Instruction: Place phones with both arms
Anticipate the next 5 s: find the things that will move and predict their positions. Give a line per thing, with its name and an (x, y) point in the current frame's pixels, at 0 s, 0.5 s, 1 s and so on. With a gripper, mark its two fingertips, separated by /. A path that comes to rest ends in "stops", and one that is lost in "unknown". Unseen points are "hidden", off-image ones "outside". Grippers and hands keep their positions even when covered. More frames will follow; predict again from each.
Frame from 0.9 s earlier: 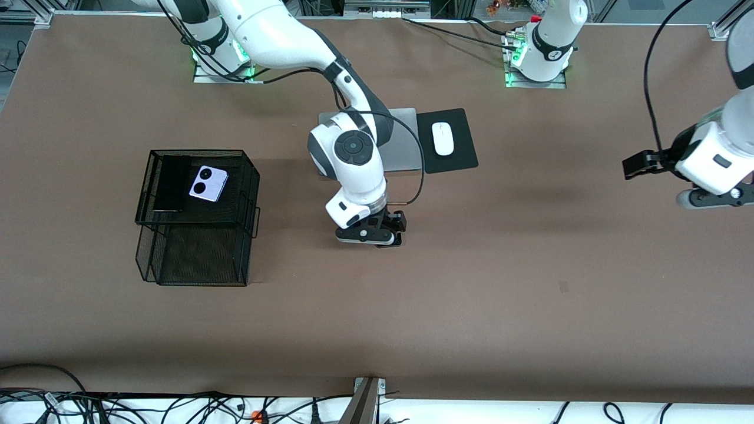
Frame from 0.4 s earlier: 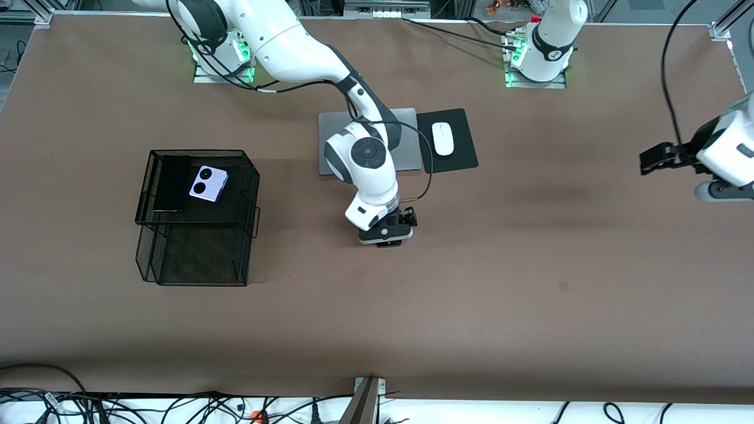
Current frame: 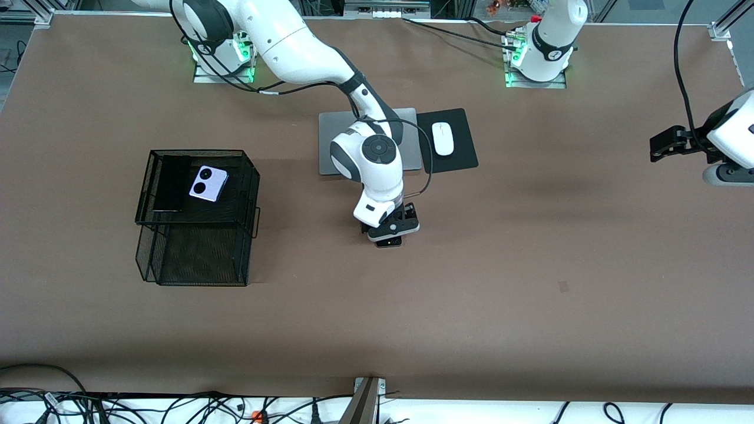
robot's right gripper: (374, 236)/(404, 229) (372, 238)/(402, 230) (371, 237)/(401, 230) (372, 238)/(402, 230) (372, 238)/(402, 231) (373, 239)/(402, 232) (376, 239)/(401, 234) (348, 254)/(375, 251) (256, 265)/(288, 266) (162, 268)/(194, 268) (181, 249)/(209, 251)

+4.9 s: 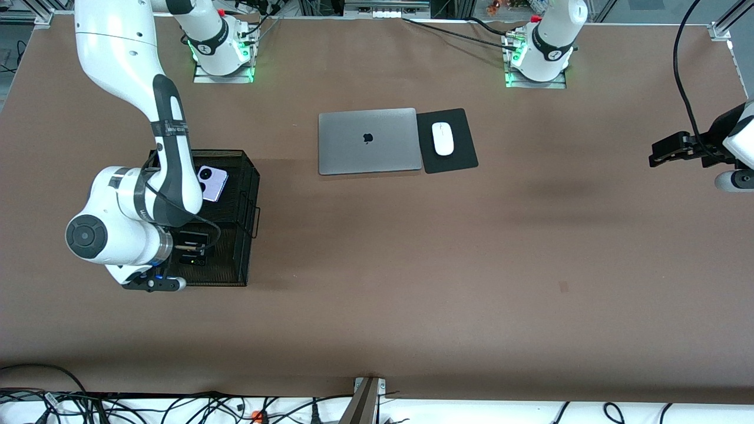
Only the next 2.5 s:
robot's right gripper: (181, 251)/(209, 252) (175, 249)/(202, 252) (173, 250)/(204, 254) (146, 235)/(180, 240) (86, 196)/(122, 201) (70, 189)/(108, 197)

